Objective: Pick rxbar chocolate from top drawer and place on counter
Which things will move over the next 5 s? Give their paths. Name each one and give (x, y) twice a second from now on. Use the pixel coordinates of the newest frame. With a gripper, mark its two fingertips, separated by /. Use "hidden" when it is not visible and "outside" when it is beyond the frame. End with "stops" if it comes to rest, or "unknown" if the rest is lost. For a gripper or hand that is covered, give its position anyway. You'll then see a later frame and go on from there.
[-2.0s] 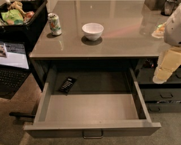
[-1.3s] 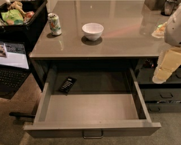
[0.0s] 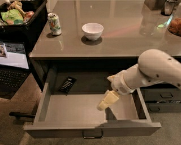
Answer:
robot gripper with yellow fingers: (99, 109)/(108, 78) (79, 101)/(91, 74) (72, 99)/(85, 73) (71, 101)/(83, 75) (68, 103)/(79, 78) (62, 98)/(73, 73) (58, 95)/(69, 70) (59, 95)/(70, 72) (59, 95)/(70, 74) (59, 93)/(68, 76) (61, 91)/(67, 78)

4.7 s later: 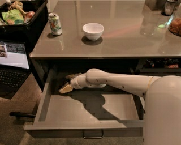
black rxbar chocolate bar: (67, 85) (69, 85) (72, 84) (77, 83) (83, 78) (90, 72) (96, 64) (98, 56) (95, 50) (92, 46) (93, 46)
robot gripper with yellow fingers: (59, 91)/(66, 77) (62, 91)/(67, 78) (66, 90)/(71, 78) (71, 89)/(76, 76) (77, 85)/(81, 71) (84, 79)/(87, 64) (91, 71)/(92, 56) (93, 63)/(94, 48) (89, 56)/(92, 43) (85, 50)/(91, 39) (85, 49)/(91, 38)

